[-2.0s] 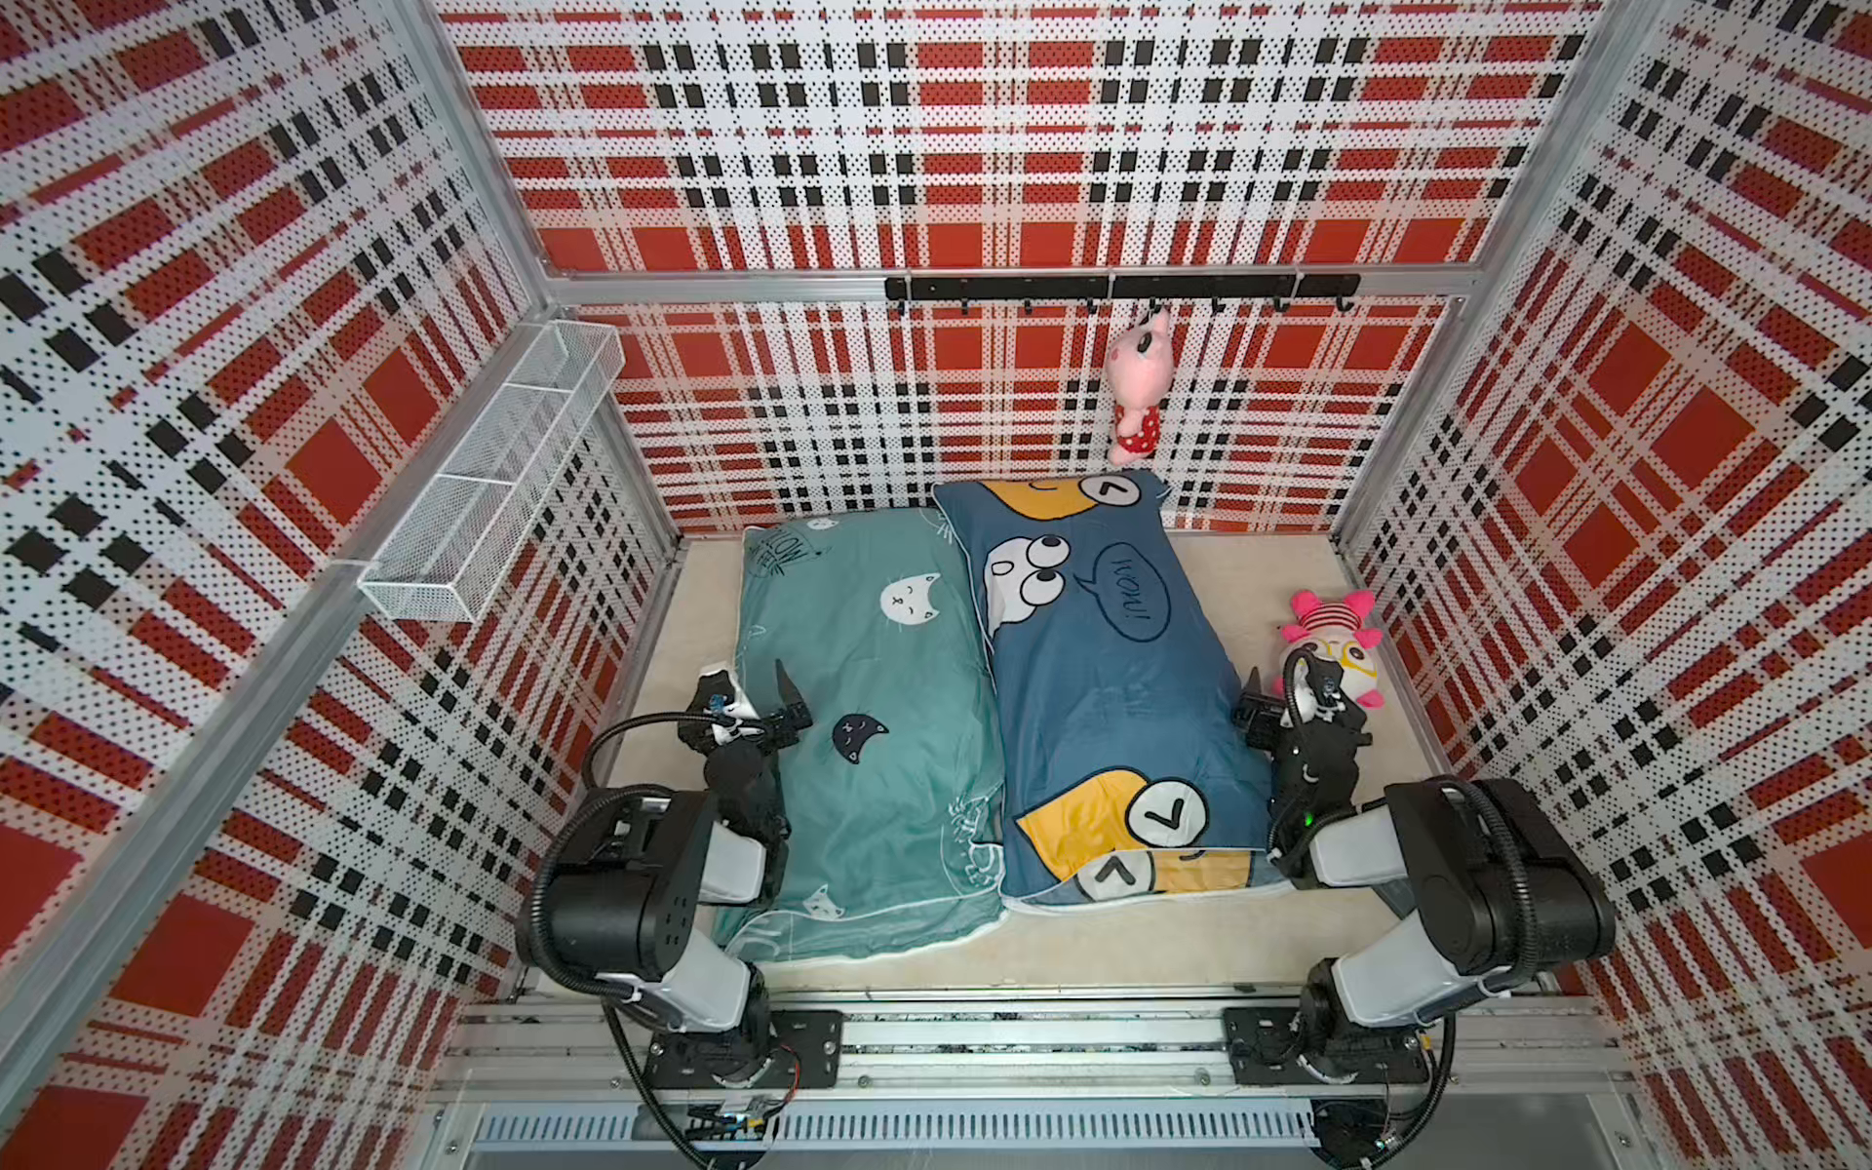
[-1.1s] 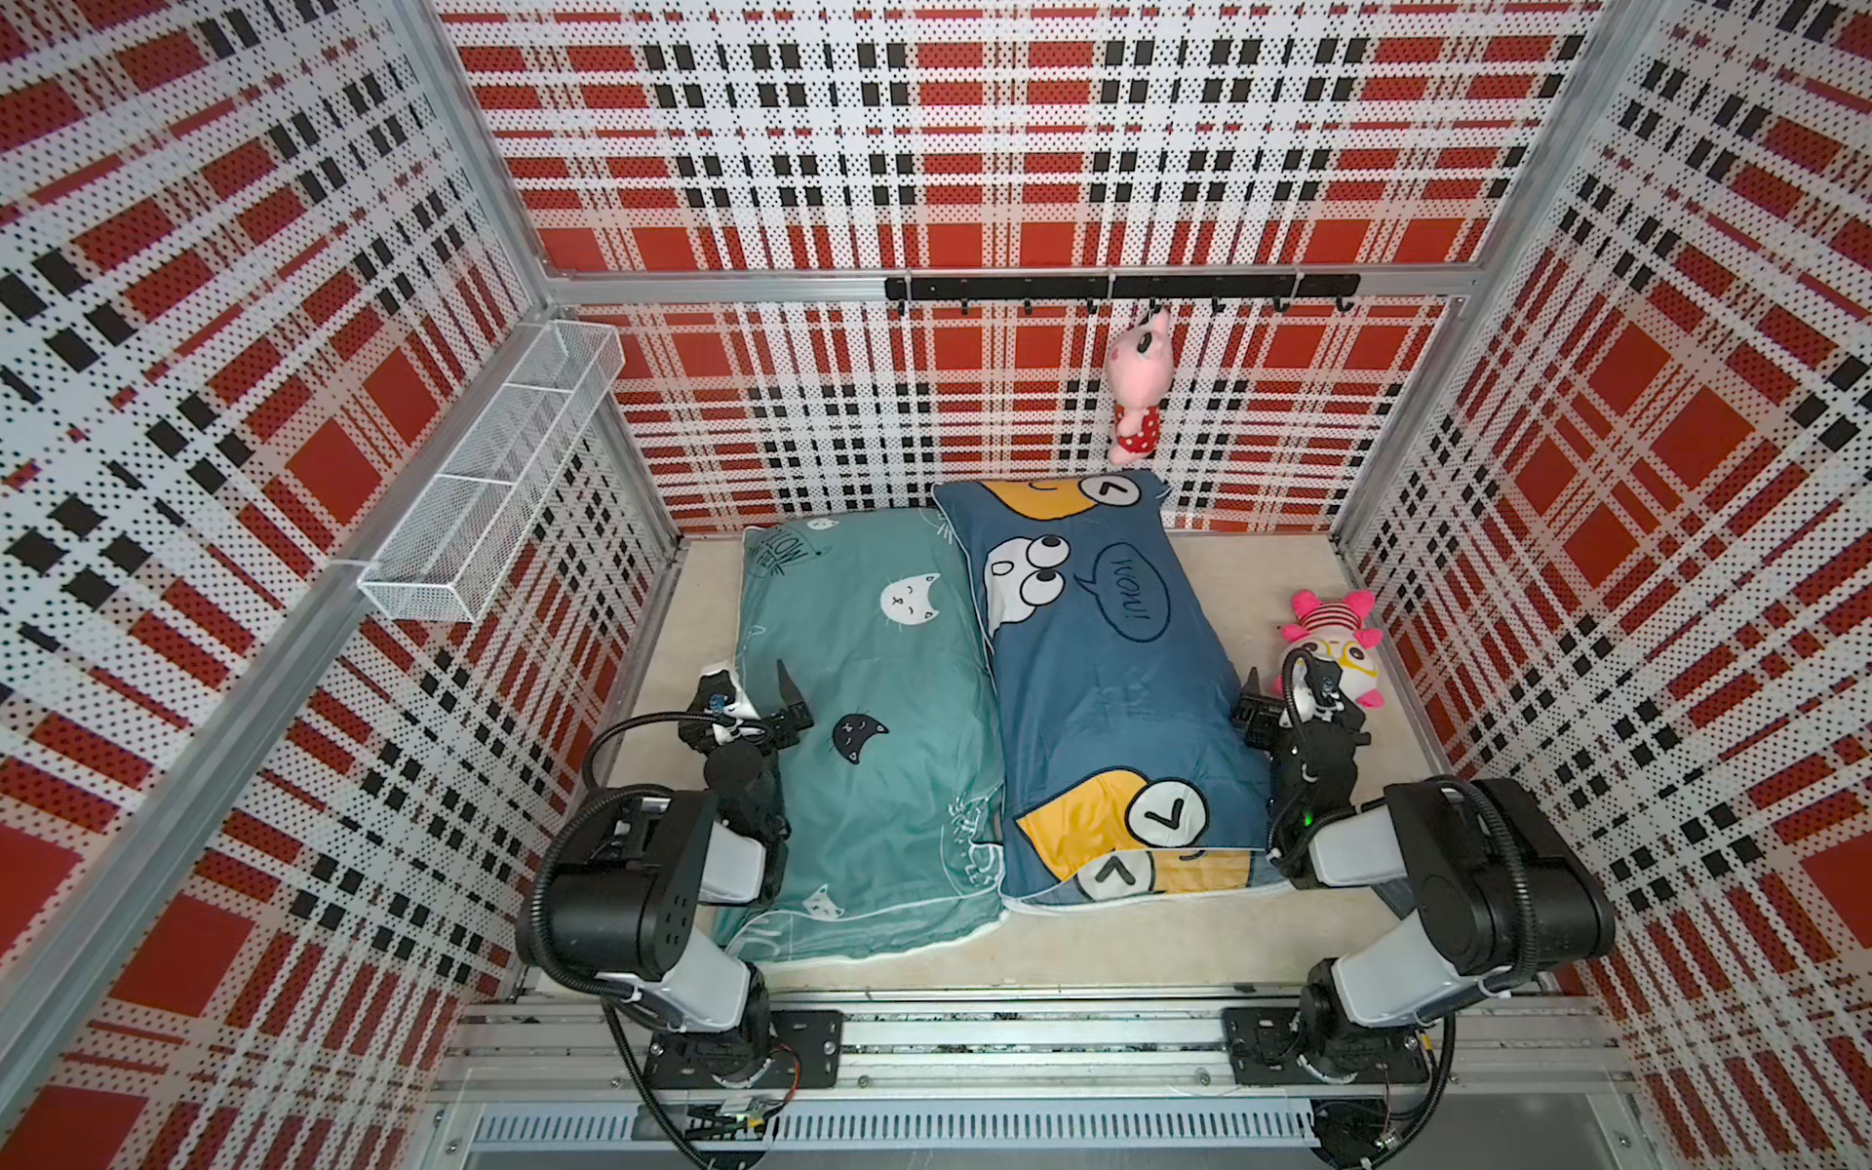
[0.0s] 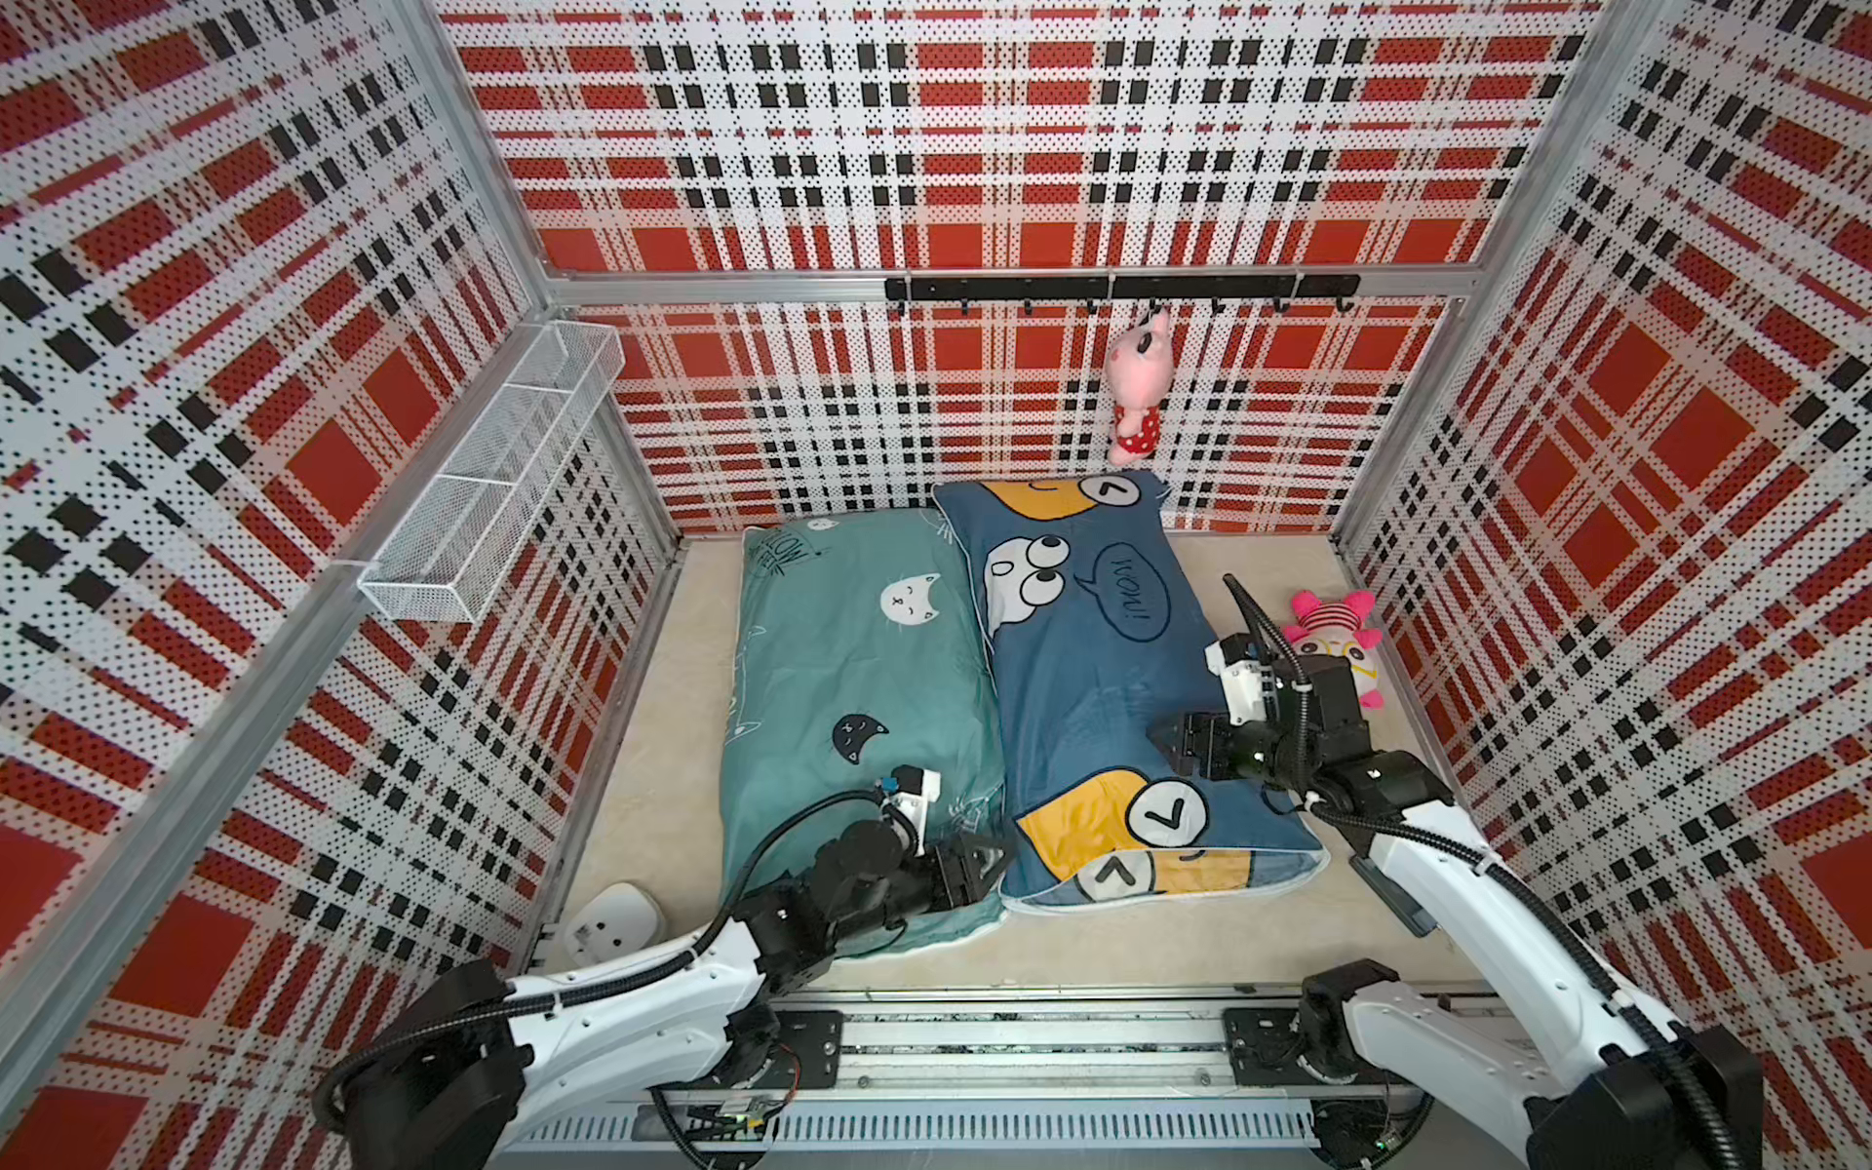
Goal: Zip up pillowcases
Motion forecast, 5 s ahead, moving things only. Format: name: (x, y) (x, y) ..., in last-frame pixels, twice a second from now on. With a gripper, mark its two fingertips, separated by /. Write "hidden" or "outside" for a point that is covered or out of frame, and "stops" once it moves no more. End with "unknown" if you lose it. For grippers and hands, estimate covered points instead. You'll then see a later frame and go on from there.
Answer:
robot's left gripper: (985, 858)/(1015, 852) (989, 878)/(1006, 868) (1002, 886)/(1022, 874) (1035, 895)/(1047, 883) (1023, 889)/(1037, 872) (1042, 883)/(1050, 871) (1046, 869)/(1049, 866) (1076, 809)/(1080, 808) (1066, 825)/(1070, 824) stops
robot's right gripper: (1147, 731)/(1197, 729) (1045, 811)/(1061, 807) (1096, 772)/(1111, 775) (1098, 772)/(1112, 774) (1102, 770)/(1116, 772) (1103, 770)/(1117, 772) (1102, 772)/(1122, 775) (1117, 810)/(1125, 811) (1087, 840)/(1089, 841) (1080, 845)/(1082, 846) (1070, 842)/(1072, 844)

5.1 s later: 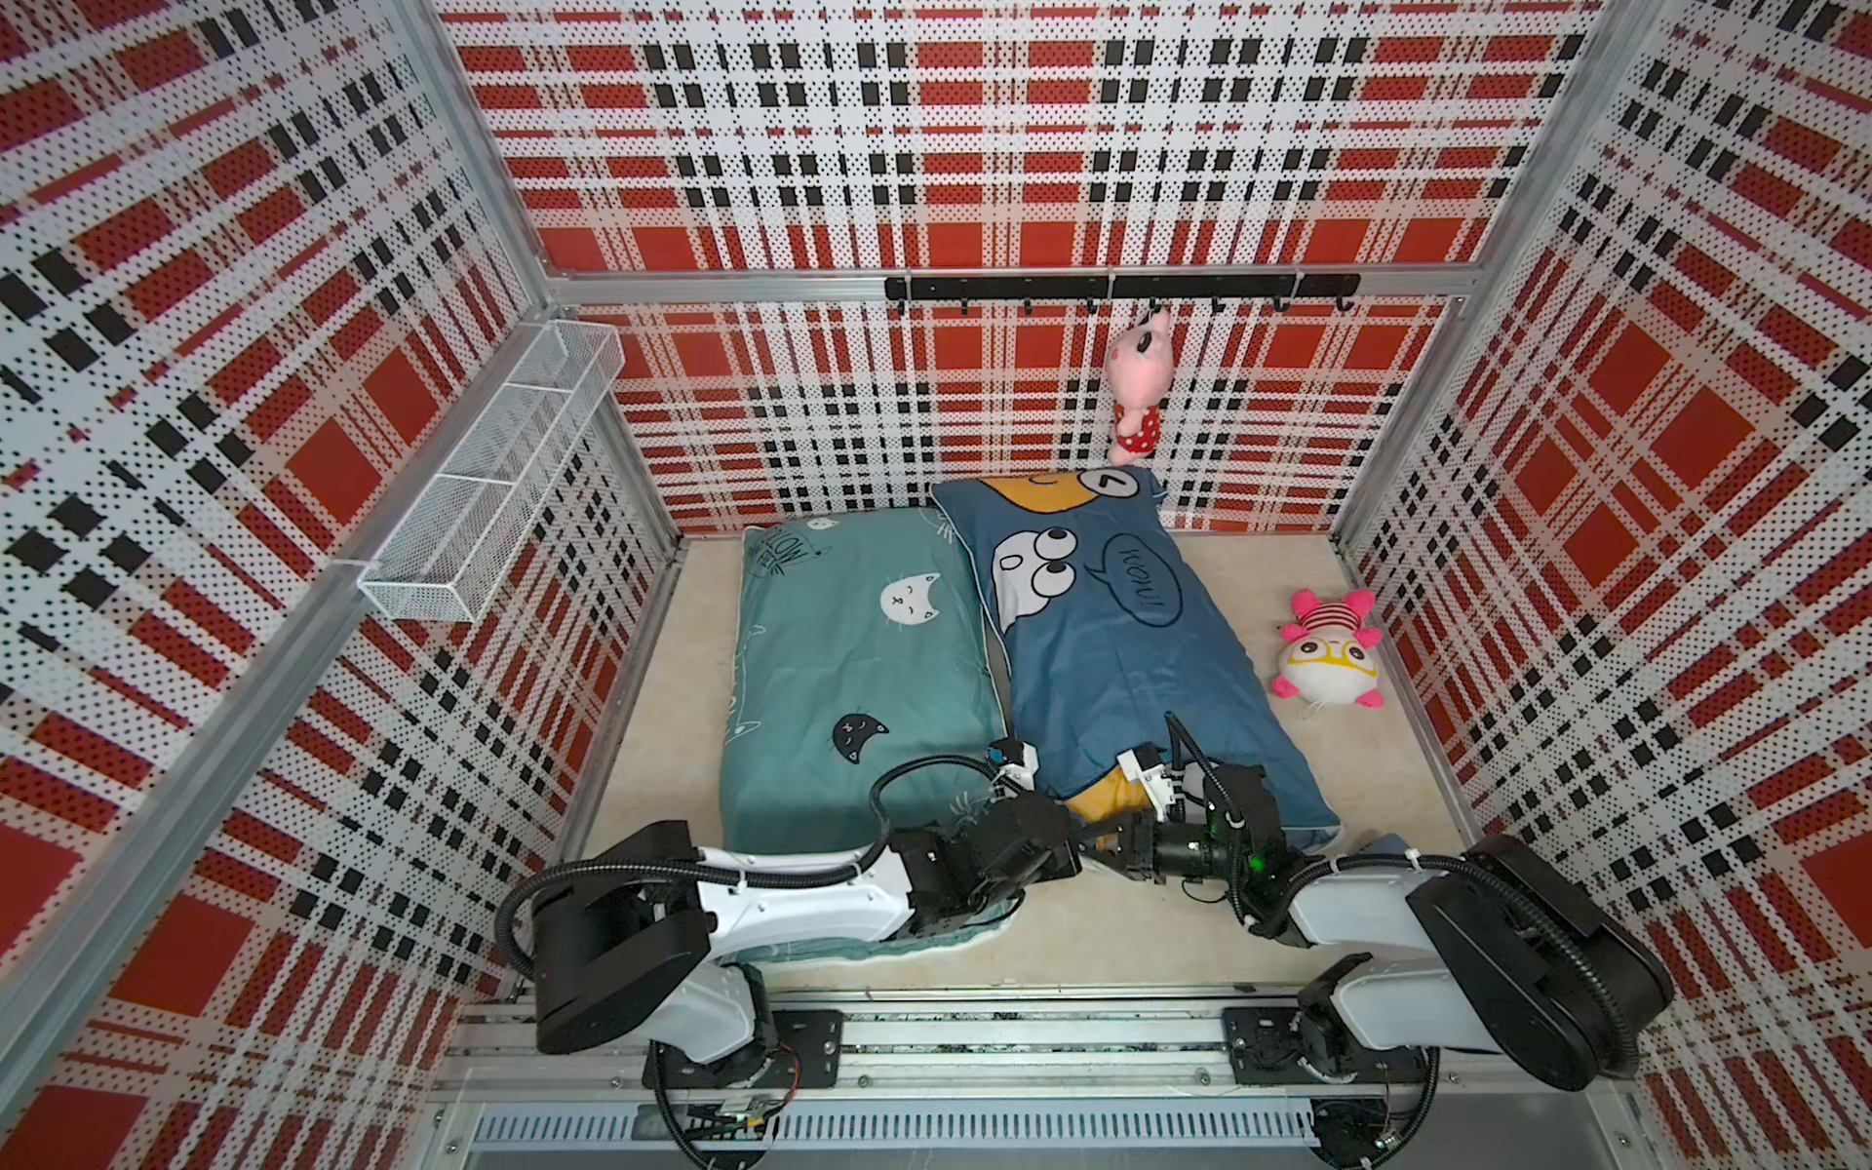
robot's left gripper: (1075, 829)/(1080, 828) (1059, 825)/(1063, 824) (1051, 828)/(1055, 827) (1052, 825)/(1055, 824) (1052, 825)/(1056, 823) (1053, 825)/(1056, 824) (1054, 827)/(1057, 826) (1054, 829)/(1058, 828) (1056, 829)/(1060, 827) (1052, 819)/(1056, 817) (1016, 811)/(1020, 809)

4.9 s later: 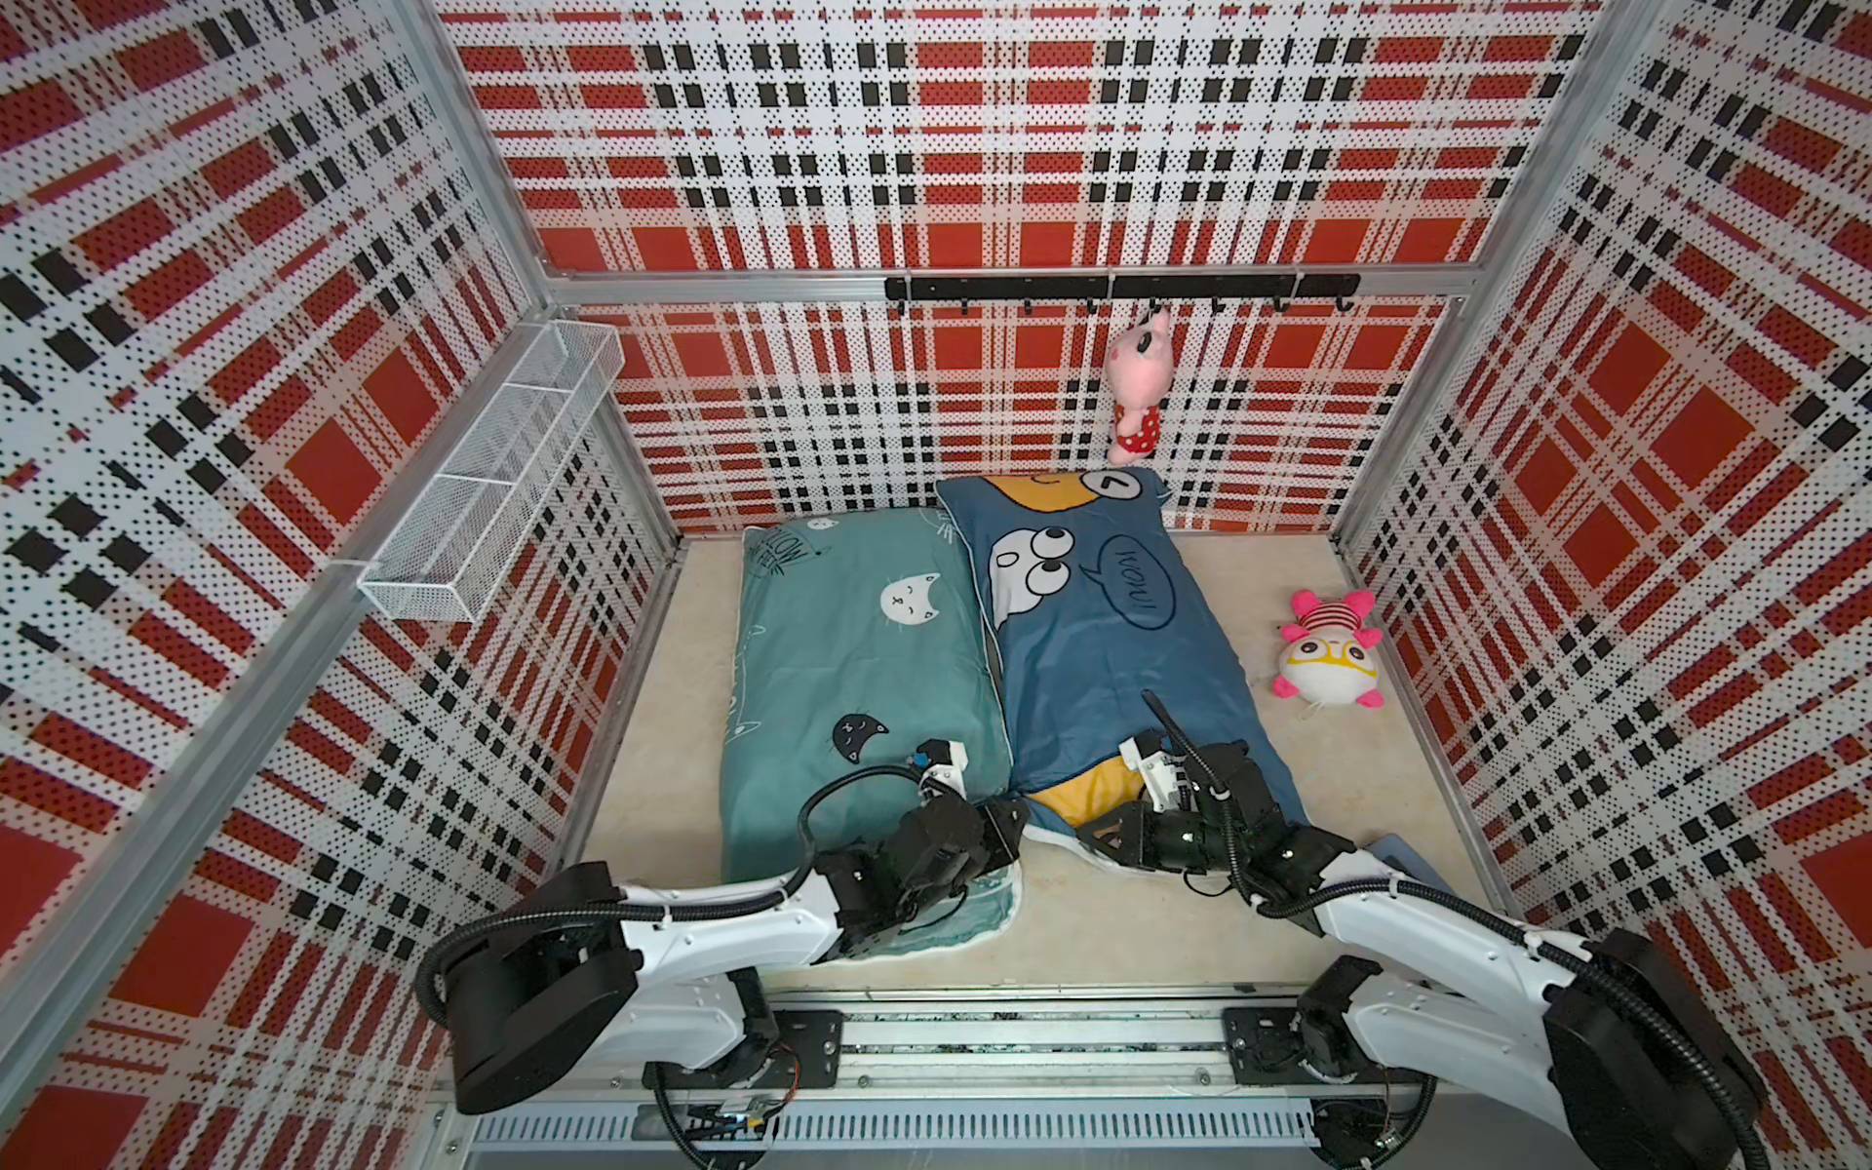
robot's left gripper: (1021, 810)/(1024, 808) (1003, 807)/(1006, 805) (989, 801)/(992, 800) (955, 775)/(958, 774) (938, 771)/(941, 770) (936, 777)/(938, 775) (948, 784)/(952, 783) (951, 778)/(1004, 764) (832, 745)/(886, 718) (821, 759)/(869, 731) (813, 758)/(857, 730)
robot's right gripper: (1081, 833)/(1084, 833) (1113, 836)/(1115, 837) (1167, 843)/(1171, 844) (1213, 841)/(1217, 842) (1251, 850)/(1255, 852) (1277, 846)/(1280, 849) (1248, 791)/(1305, 829) (1061, 704)/(1132, 703) (925, 690)/(968, 683) (985, 717)/(1015, 716) (1028, 735)/(1065, 730)

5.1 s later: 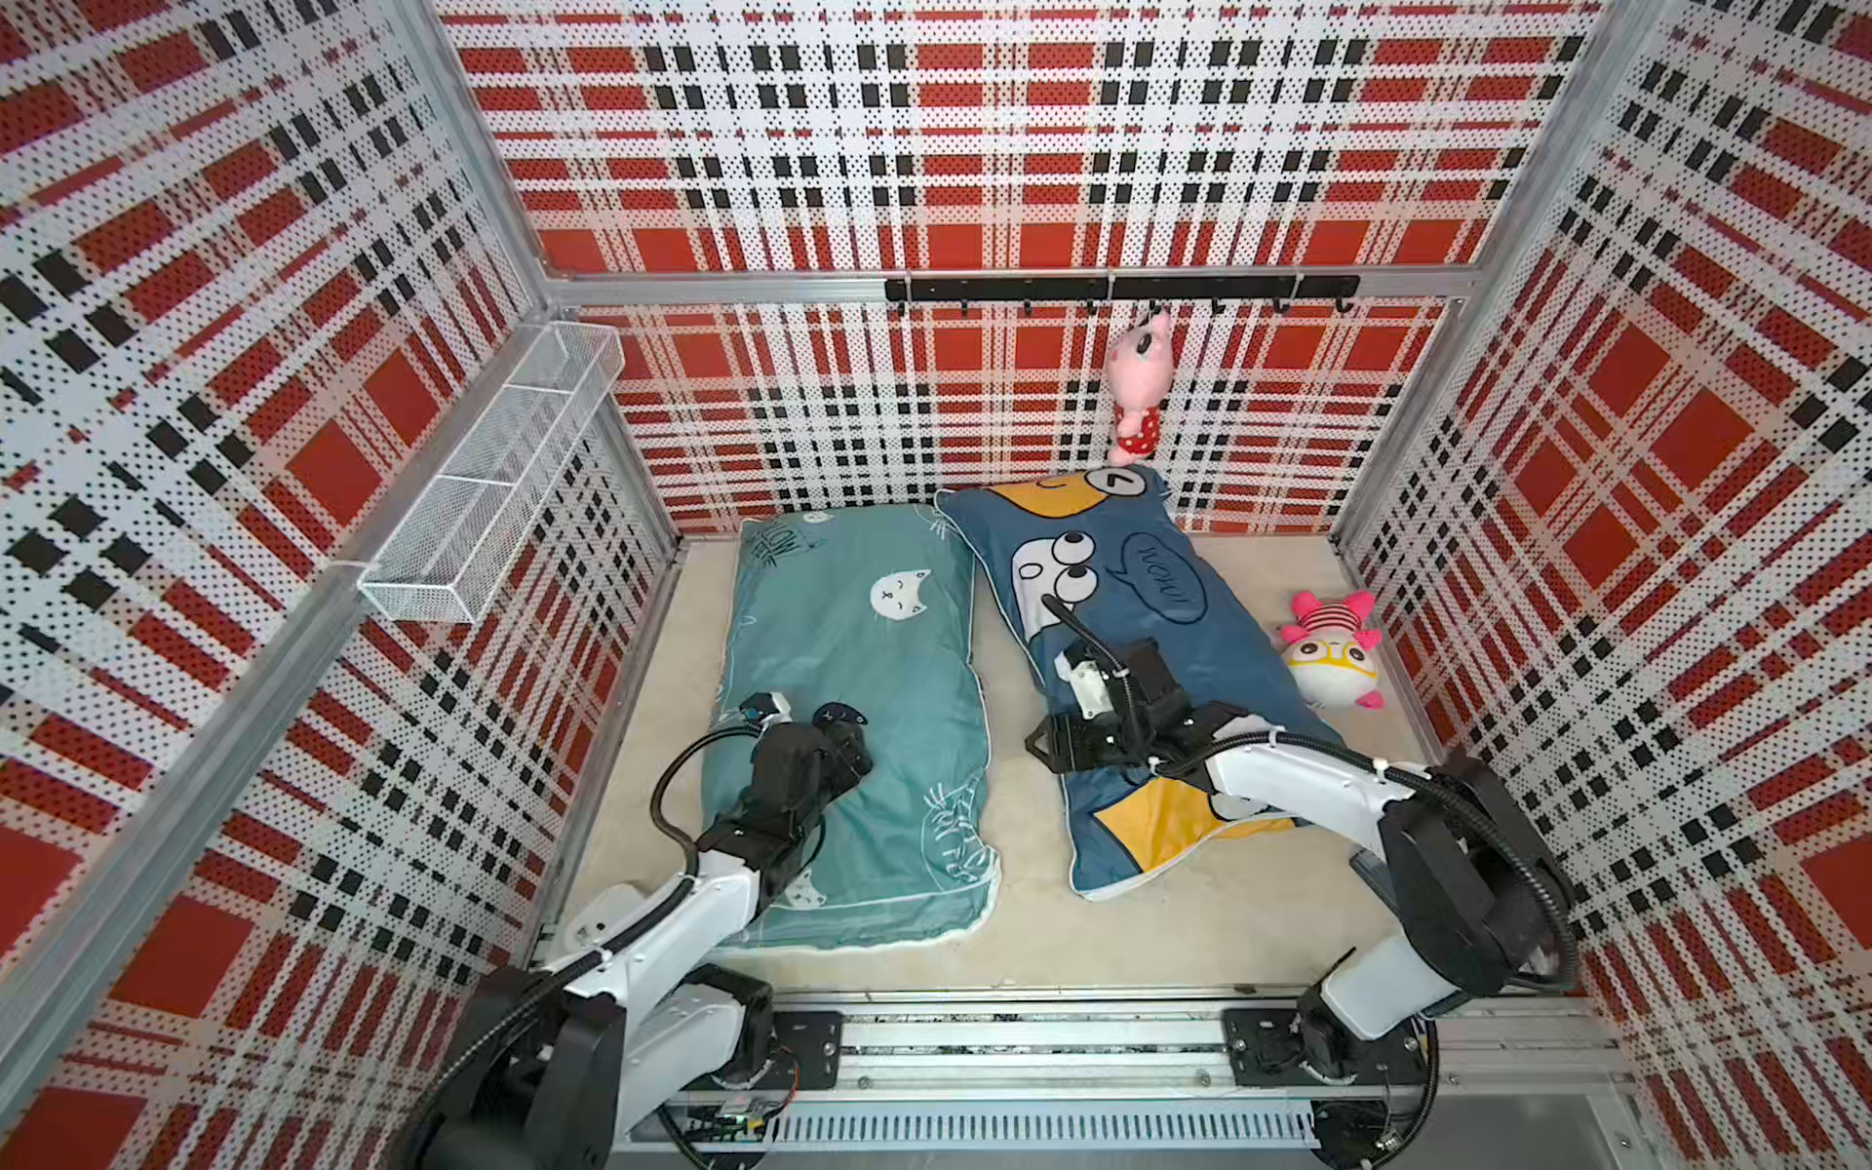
robot's left gripper: (814, 756)/(857, 728) (816, 745)/(858, 719) (817, 737)/(857, 712) (821, 739)/(861, 715) (824, 740)/(863, 716) (826, 741)/(866, 717) (828, 741)/(869, 717) (848, 705)/(902, 684) (927, 791)/(953, 786) (962, 863)/(975, 857) (962, 836)/(971, 829)
robot's right gripper: (1025, 745)/(1061, 739) (963, 831)/(1005, 807) (948, 872)/(985, 849) (968, 869)/(987, 859) (974, 869)/(987, 863) (974, 880)/(987, 874) (982, 877)/(985, 876) (989, 853)/(992, 853) (992, 833)/(995, 834) (990, 805)/(992, 807) (977, 803)/(979, 805)

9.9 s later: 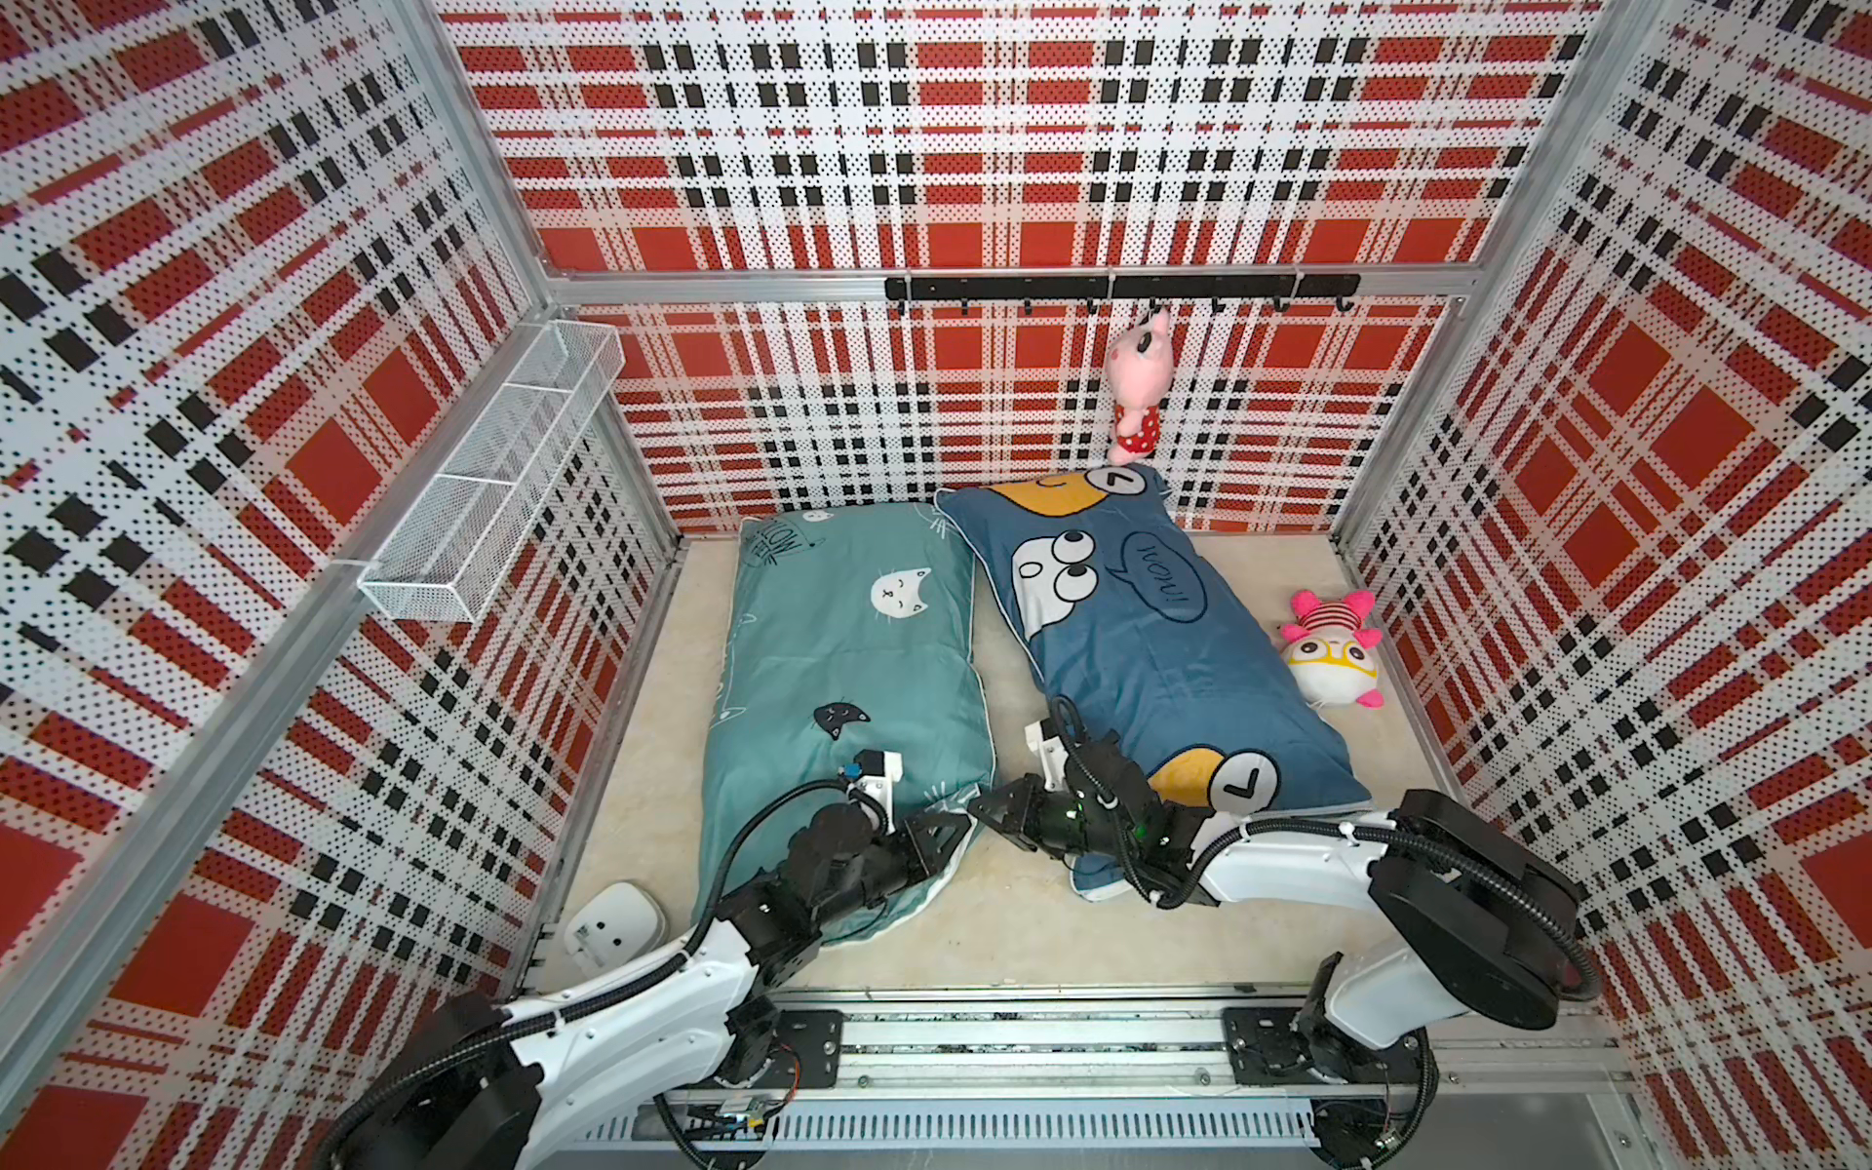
robot's left gripper: (965, 822)/(967, 822) (971, 819)/(973, 818) (980, 813)/(982, 812) (979, 812)/(987, 808) (980, 815)/(990, 809) (981, 816)/(987, 813) (980, 819)/(981, 819) (972, 825)/(973, 825) (957, 830)/(959, 829) (936, 828)/(937, 827) (923, 809)/(925, 809)
robot's right gripper: (973, 803)/(975, 805) (980, 799)/(982, 801) (980, 796)/(983, 798) (980, 796)/(983, 798) (980, 797)/(983, 799) (981, 797)/(983, 799) (984, 798)/(987, 800) (997, 789)/(999, 791) (1021, 770)/(1024, 771) (1037, 733)/(1040, 735) (1058, 698)/(1062, 699)

